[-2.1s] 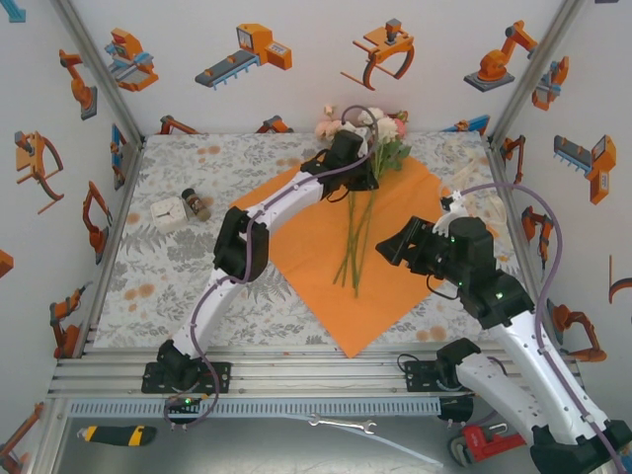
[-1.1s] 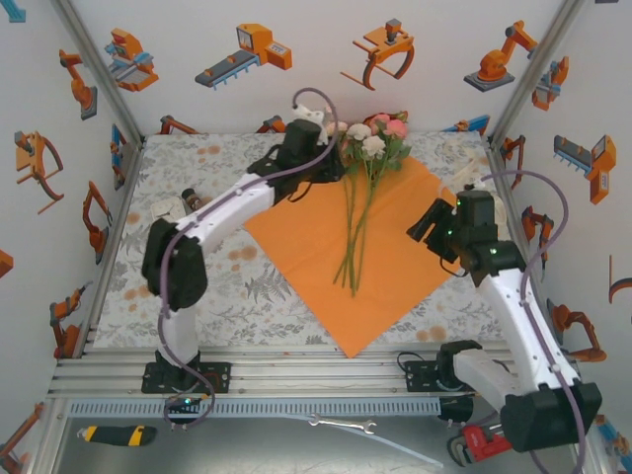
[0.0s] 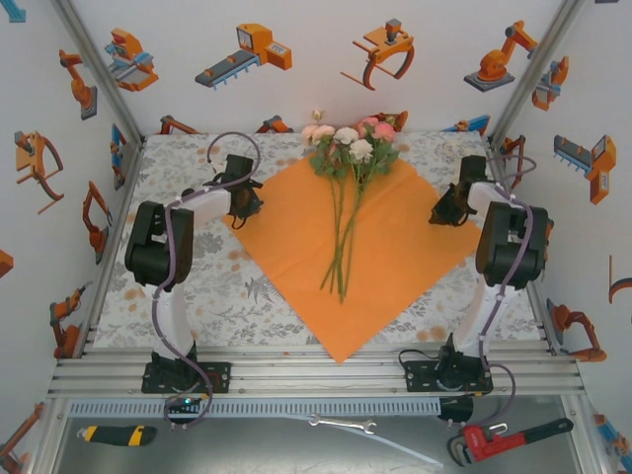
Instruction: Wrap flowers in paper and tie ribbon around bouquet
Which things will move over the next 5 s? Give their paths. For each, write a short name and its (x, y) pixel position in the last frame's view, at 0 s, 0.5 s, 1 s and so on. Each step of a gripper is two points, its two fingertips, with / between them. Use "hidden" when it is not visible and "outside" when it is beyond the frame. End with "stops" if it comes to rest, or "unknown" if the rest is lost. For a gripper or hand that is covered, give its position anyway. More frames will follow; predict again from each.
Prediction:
orange wrapping paper: (351, 237) (344, 234) (343, 233) (343, 233) (343, 233) (343, 233) (342, 230) (341, 228) stops
robot's left gripper: (247, 199)/(247, 199) (231, 206)/(232, 205) (236, 190)/(249, 185) (248, 265)/(264, 255) (245, 278)/(270, 264) (247, 260)/(278, 252) (283, 254)/(313, 265) (317, 279)/(330, 315) (338, 285)/(346, 320) (341, 279)/(350, 306) (336, 280)/(343, 293)
robot's right gripper: (443, 214)/(443, 214) (430, 199)/(430, 199) (435, 191)/(444, 198) (401, 273)/(420, 285) (390, 290)/(405, 305) (384, 283)/(394, 298) (381, 280)/(384, 284) (382, 267)/(382, 267) (385, 264)/(385, 264) (390, 266)/(394, 272) (391, 255)/(409, 264)

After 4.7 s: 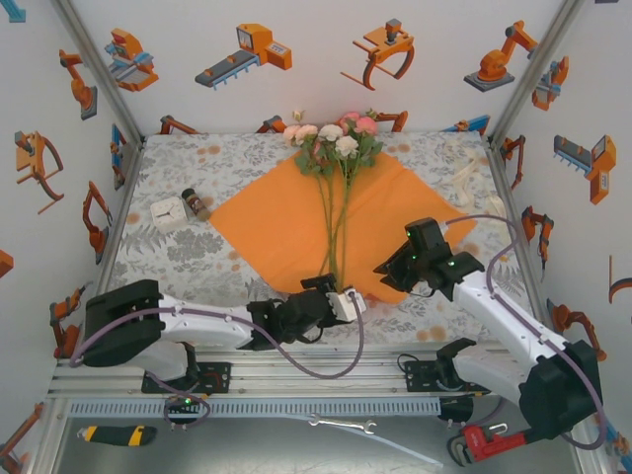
robot's left gripper: (338, 275)/(348, 297) (333, 274)/(340, 286) (332, 269)/(337, 275) (326, 258)/(337, 272) (303, 272)/(314, 285) (309, 287)/(309, 287) (302, 275)/(315, 284) (296, 268)/(314, 278) (300, 267)/(317, 275) (295, 264)/(314, 271) (308, 266)/(326, 277)
robot's right gripper: (391, 262)/(398, 271) (382, 249)/(402, 251) (358, 266)/(383, 253) (361, 262)/(361, 262) (363, 253)/(363, 253) (366, 256)/(366, 256) (371, 256)/(373, 255) (374, 249)/(394, 245) (372, 263)/(387, 263) (359, 273)/(370, 275) (363, 257)/(375, 260)

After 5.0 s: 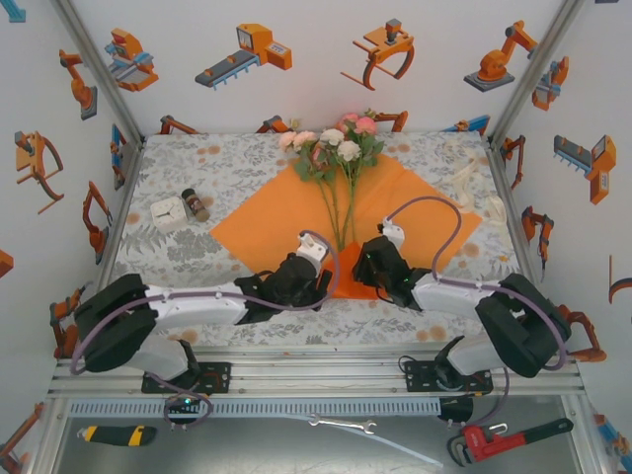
robot's left gripper: (308, 265)/(327, 276) (310, 266)/(318, 270) (309, 263)/(309, 263) (303, 260)/(303, 260) (298, 259)/(320, 265) (303, 259)/(329, 269) (307, 260)/(331, 270) (263, 242)/(290, 242) (203, 254)/(225, 239) (222, 238)/(236, 226) (242, 233)/(251, 224)
robot's right gripper: (363, 257)/(375, 260) (360, 264)/(377, 268) (349, 280)/(365, 286) (353, 270)/(370, 275) (356, 259)/(373, 263) (370, 249)/(397, 253) (381, 260)/(407, 266) (381, 245)/(407, 249) (339, 252)/(362, 248) stops

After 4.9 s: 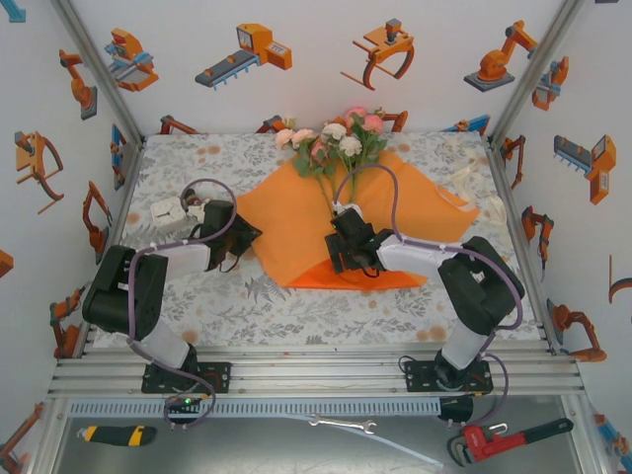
orange wrapping paper: (350, 220) (351, 223) (352, 226) (351, 240) (351, 241) (353, 239) (357, 238) (360, 237) (366, 236) (370, 234) (372, 231)
bunch of pink and white flowers: (337, 181) (336, 183) (336, 186) (329, 197) stops
robot's left gripper: (239, 232)/(247, 223) (245, 233)/(259, 220) (241, 246)/(241, 246) (232, 264)/(242, 259) (242, 252)/(242, 252) (250, 232)/(250, 232) (263, 225)/(263, 225) (267, 221)/(267, 221) (284, 217)/(284, 217) (293, 199)/(301, 191) (256, 196)/(279, 186)
robot's right gripper: (340, 251)/(362, 245) (340, 252)/(362, 245) (345, 262)/(366, 258) (342, 274)/(366, 269) (327, 287)/(357, 275) (325, 282)/(356, 269) (323, 295)/(350, 282) (301, 302)/(325, 284) (290, 292)/(312, 278) (317, 273)/(317, 273) (344, 268)/(345, 268)

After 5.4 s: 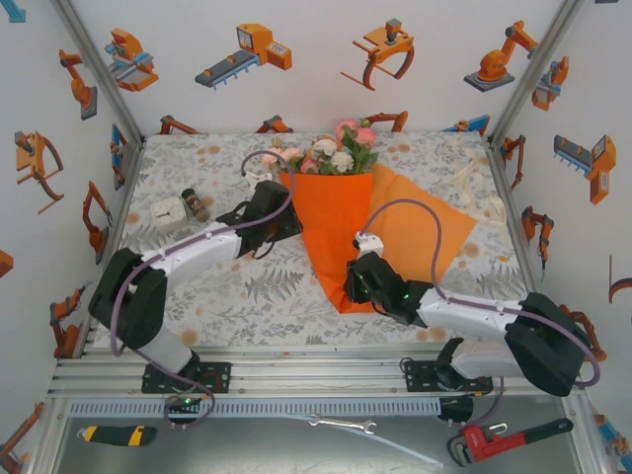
robot's left gripper: (276, 215)/(292, 210) (296, 213)/(309, 209) (291, 210)/(303, 206) (273, 204)/(285, 198) (266, 199)/(277, 193) (316, 217)/(326, 213) (310, 213)/(318, 209) (298, 206)/(306, 202) (284, 200)/(293, 195) (266, 185)/(274, 179) (260, 179)/(269, 172)
robot's right gripper: (348, 272)/(357, 271) (337, 282)/(359, 281) (330, 277)/(344, 277) (348, 274)/(360, 274) (362, 271)/(382, 271) (377, 273)/(398, 273) (358, 259)/(368, 260) (366, 276)/(366, 276) (350, 266)/(350, 266) (337, 271)/(337, 271) (340, 268)/(341, 269)

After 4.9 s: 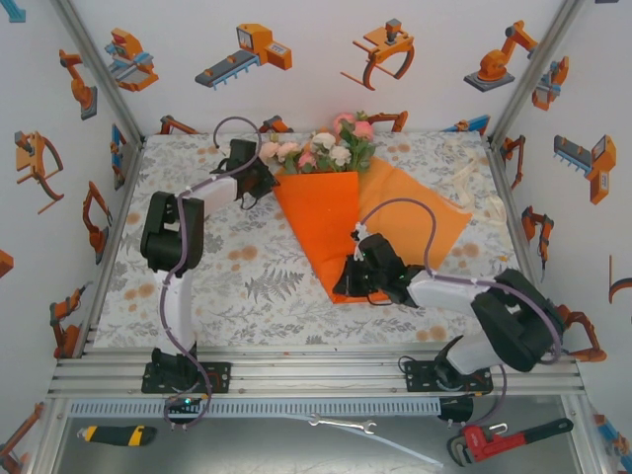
robot's left gripper: (261, 179)/(269, 173) (272, 189)/(283, 183) (298, 227)/(310, 224) (315, 229)/(328, 226) (339, 249)/(351, 249) stops
robot's right gripper: (339, 276)/(339, 276) (352, 263)/(353, 263) (356, 262)/(357, 263) (376, 241)/(385, 244) (423, 255)/(450, 275) (408, 266)/(433, 286) (403, 247)/(416, 268) (406, 279)/(424, 300) (387, 272)/(404, 283) (388, 274)/(404, 283) (403, 265)/(423, 284)

